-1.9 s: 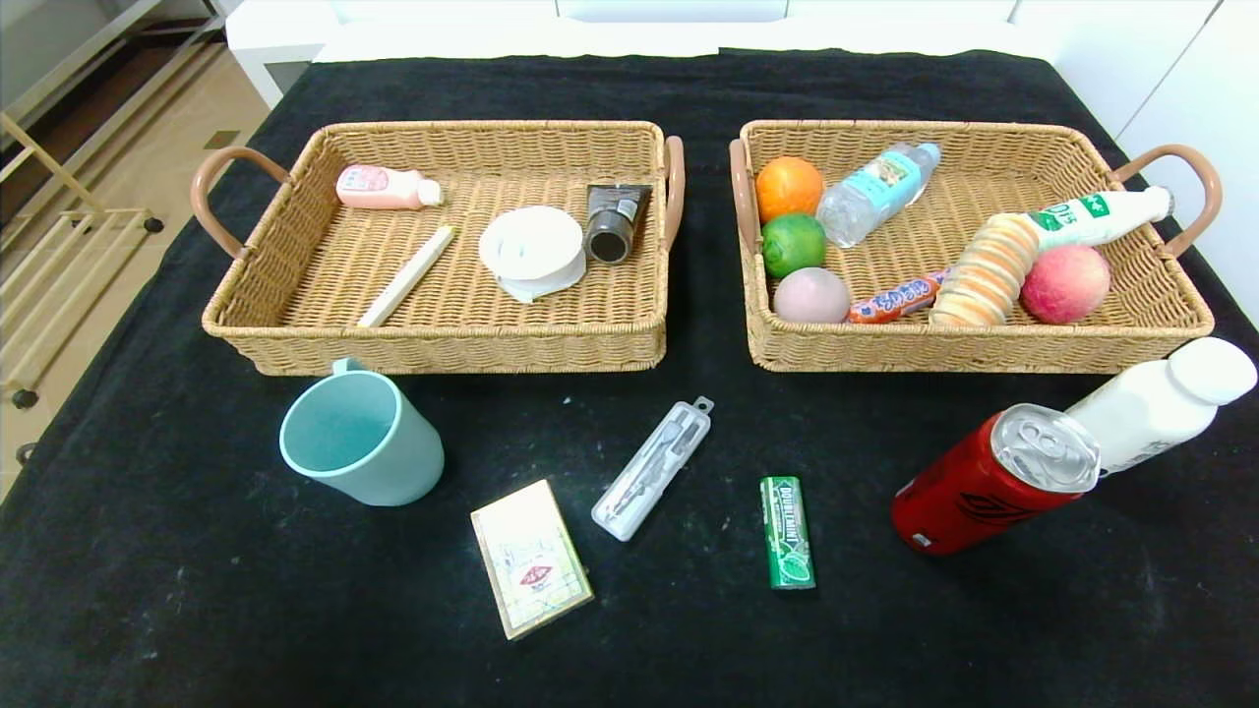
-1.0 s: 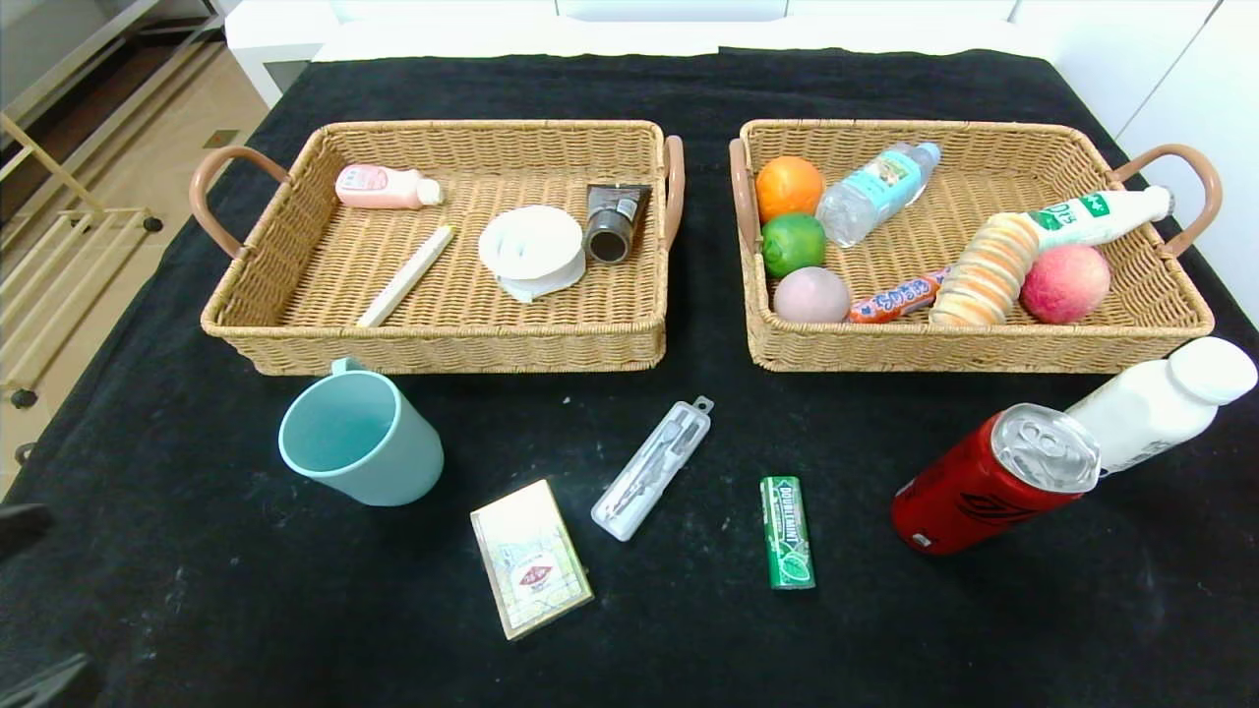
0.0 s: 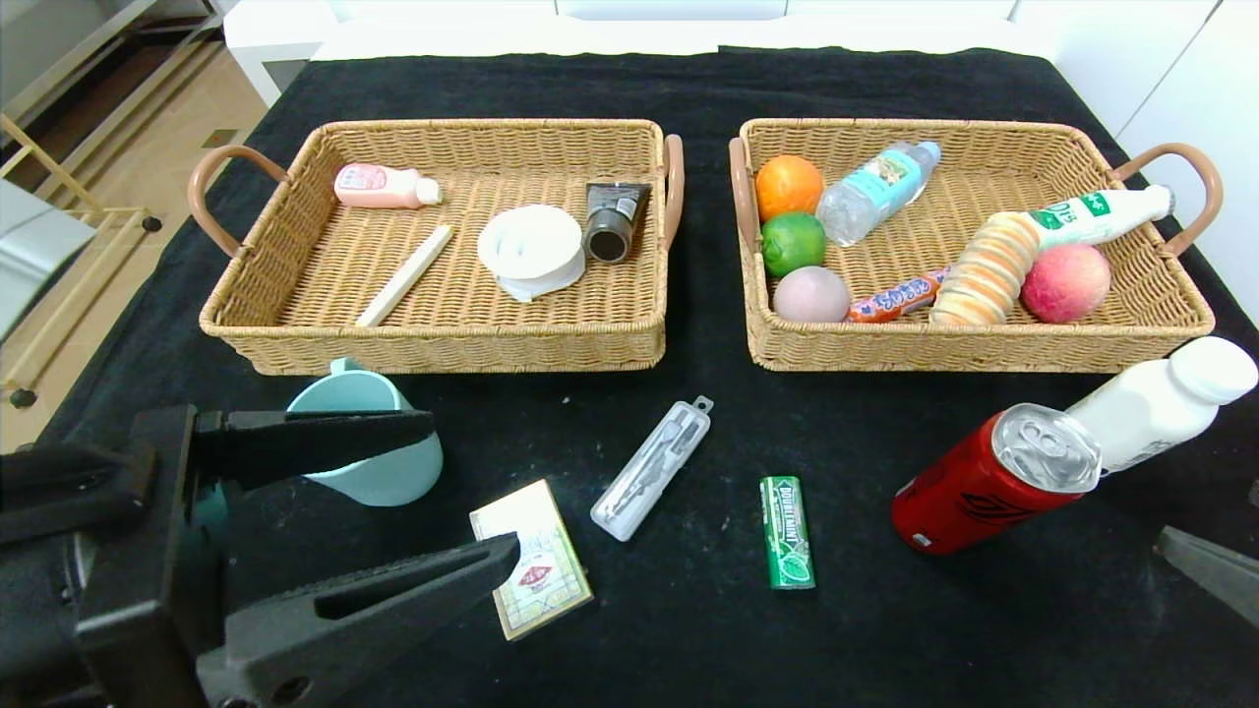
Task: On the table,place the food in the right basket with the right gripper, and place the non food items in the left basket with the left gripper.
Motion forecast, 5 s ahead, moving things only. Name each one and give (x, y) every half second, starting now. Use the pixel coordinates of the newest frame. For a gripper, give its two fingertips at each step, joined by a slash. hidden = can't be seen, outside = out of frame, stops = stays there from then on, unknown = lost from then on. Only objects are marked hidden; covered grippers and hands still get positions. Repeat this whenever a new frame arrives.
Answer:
robot's left gripper: (433, 428)/(518, 554) (420, 463)/(505, 596) (399, 454)/(482, 589) (388, 449)/(471, 585) (379, 445)/(461, 583) stops
robot's right gripper: (1169, 555)/(1251, 505) (1171, 564)/(1252, 517) (1174, 538)/outside (1126, 473)/(1240, 475) (1091, 428)/(1203, 438) (1075, 402)/(1183, 414) (1068, 378)/(1173, 392) (1074, 392)/(1149, 402) (1081, 400)/(1138, 407) (1082, 404)/(1137, 411) (1091, 400)/(1147, 406)

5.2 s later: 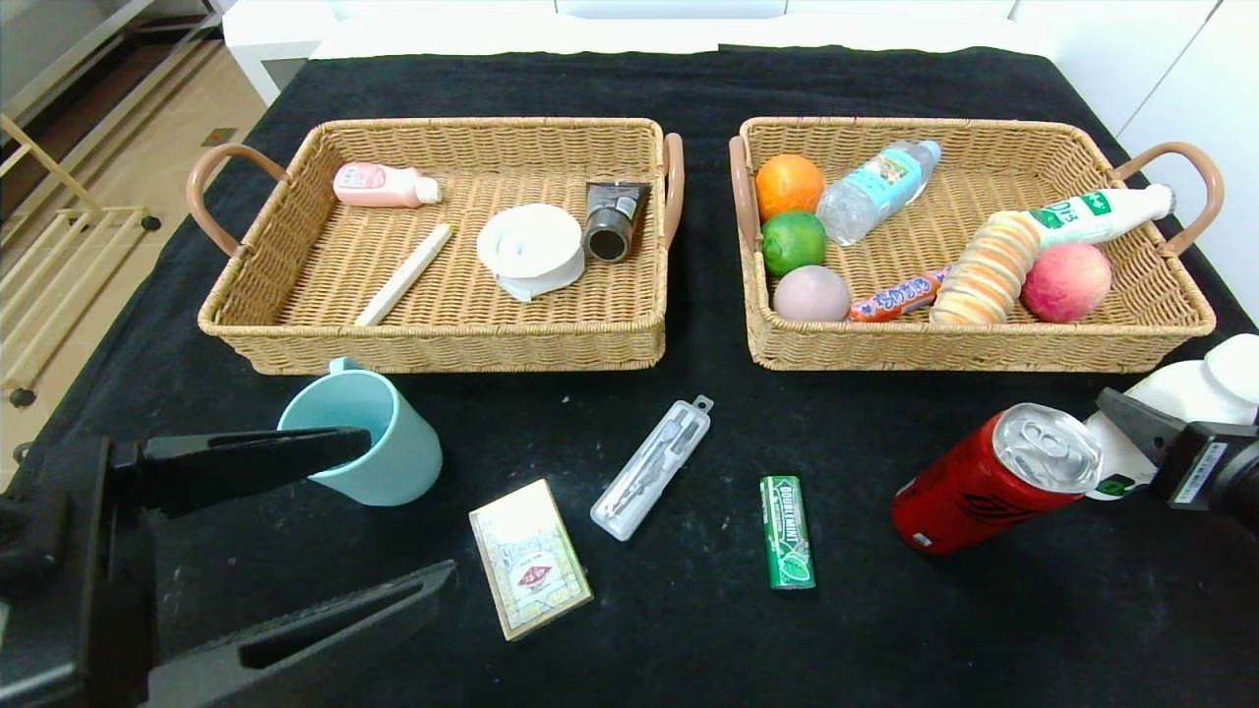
white plastic bottle: (1174, 417) (1215, 298) (1149, 195) (1052, 167) (980, 172) (954, 181) (928, 199) (866, 236) stops
robot's left gripper: (372, 442)/(454, 581) (371, 442)/(452, 582) (373, 446)/(454, 586) (379, 452)/(461, 591) (380, 453)/(462, 592) (385, 456)/(467, 593) (387, 459)/(470, 596) (396, 464)/(480, 599) (398, 467)/(483, 600) (394, 462)/(478, 598) (391, 461)/(475, 597)
robot's right gripper: (1106, 405)/(1164, 410) (1185, 246)/(1247, 257) (1109, 159)/(1166, 172) (990, 140)/(1042, 150) (920, 169)/(969, 176) (902, 172)/(950, 178) (885, 182)/(946, 189) (879, 184)/(959, 193) (937, 175)/(1029, 186) (1041, 239)/(1139, 248) (1139, 337)/(1237, 339)

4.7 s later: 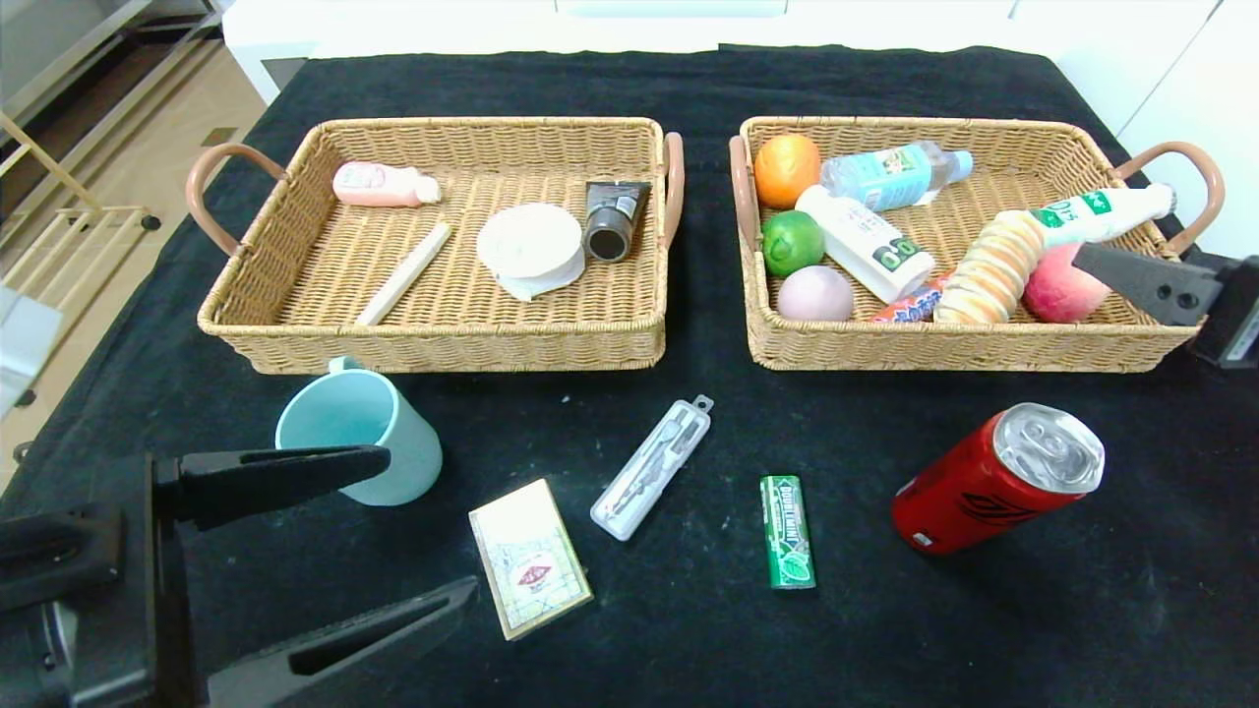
robot's left gripper: (392, 461)/(476, 597) (392, 463)/(476, 599) (389, 462)/(472, 602) (378, 458)/(459, 603) (359, 447)/(439, 595) stops
robot's right gripper: (1086, 270)/(1186, 277) (1165, 419)/(1257, 411) (1187, 600)/outside outside/(1252, 631) (1117, 695)/(1171, 600) (1014, 605)/(1089, 533) (958, 541)/(1048, 485) (928, 496)/(1023, 452) (912, 482)/(1008, 443) (930, 472)/(989, 448) (930, 474)/(989, 450)

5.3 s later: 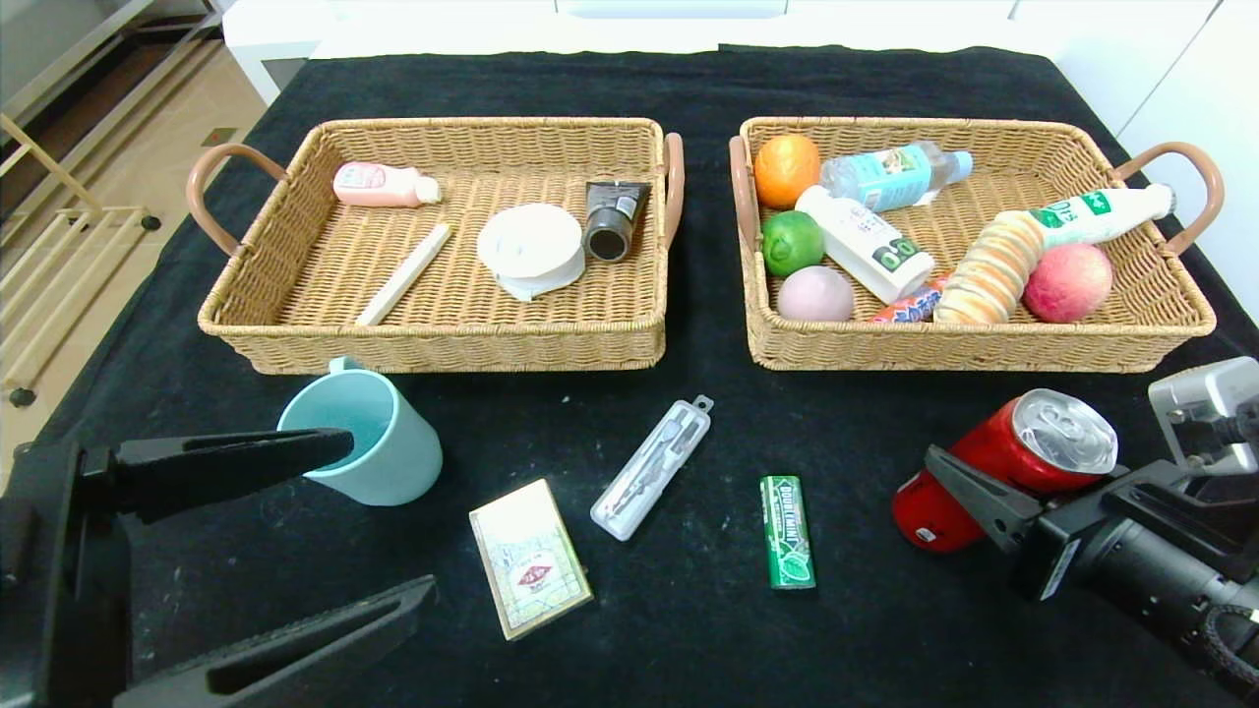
red soda can: (1005, 470) (1043, 298) (1080, 126) (1022, 121) (1011, 143) (991, 164) (971, 185) (961, 196) stops
robot's right gripper: (931, 462)/(990, 439) (958, 329)/(1021, 316) (1004, 102)/(1074, 110) (961, 108)/(1025, 114) (960, 127)/(1022, 131) (947, 135)/(1014, 140) (935, 136)/(1024, 142) (959, 170)/(1062, 173) (959, 308)/(1073, 290) (861, 400)/(973, 365) (757, 456)/(868, 425)

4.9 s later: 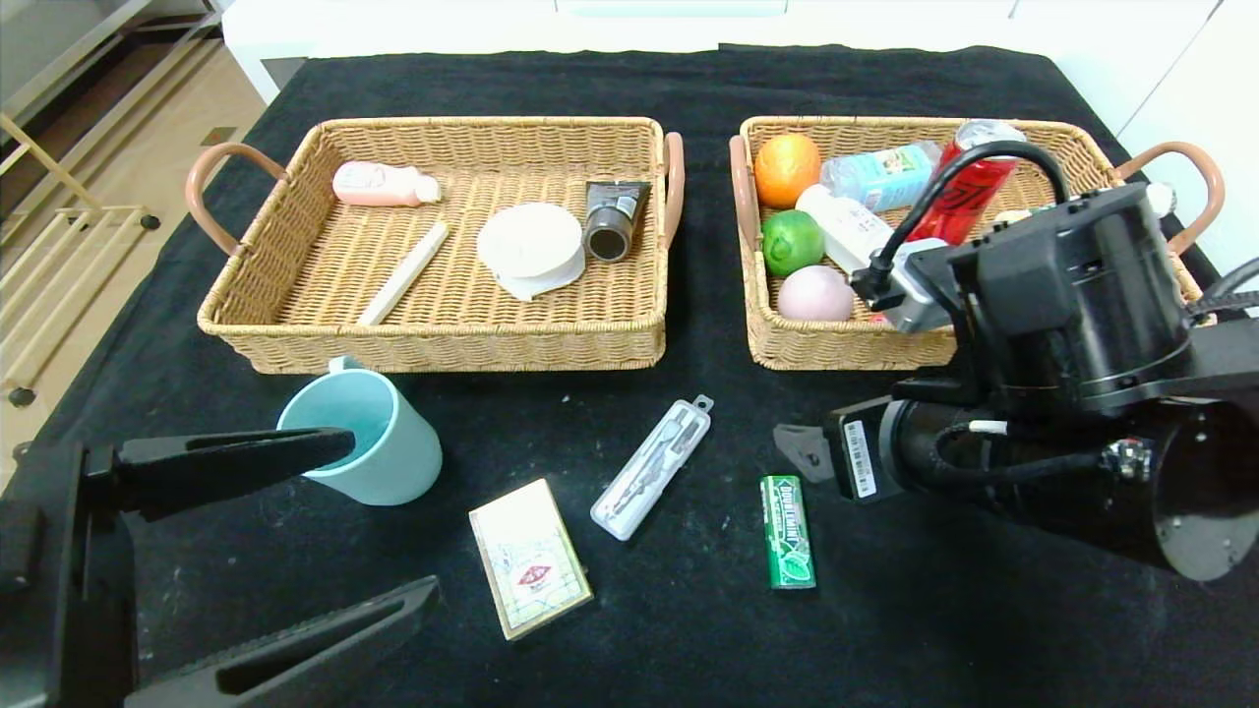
green gum pack: (787, 531) (787, 531) (787, 531) (787, 531) (794, 536) (803, 543) (805, 530) (806, 511) (822, 434) (842, 342) (862, 250)
robot's right gripper: (774, 444)/(886, 412) (736, 481)/(843, 451) (735, 505)/(840, 474) (745, 509)/(825, 484) (763, 510)/(799, 498) (763, 514)/(800, 502) (765, 500)/(801, 488) (778, 469)/(816, 460) (807, 427)/(848, 421) (840, 296)/(883, 299) (849, 187)/(890, 193)

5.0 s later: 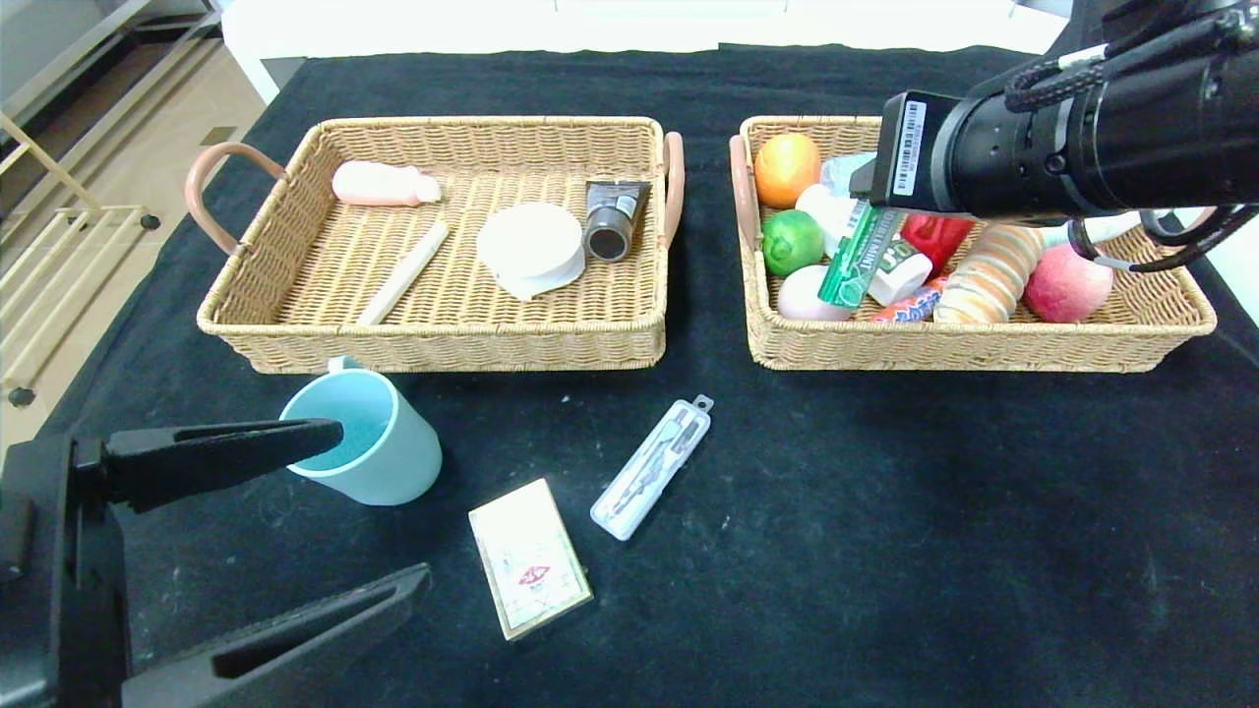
robot's left gripper: (345, 434)/(426, 583) (342, 433)/(424, 582) (341, 432)/(423, 581) (341, 431)/(422, 581) (343, 440)/(423, 591) (354, 440)/(440, 579) (321, 449)/(415, 568) (293, 429)/(394, 534) (343, 395)/(455, 468) (360, 389)/(469, 449) (374, 419)/(477, 475)
robot's right gripper: (849, 187)/(890, 193) (854, 163)/(893, 167) (852, 189)/(889, 191) (831, 188)/(910, 192) (819, 201)/(919, 204) (815, 312)/(920, 294) (815, 411)/(890, 353) (893, 479)/(941, 402) (951, 459)/(993, 381) (968, 448)/(1006, 375) (961, 449)/(1001, 379)

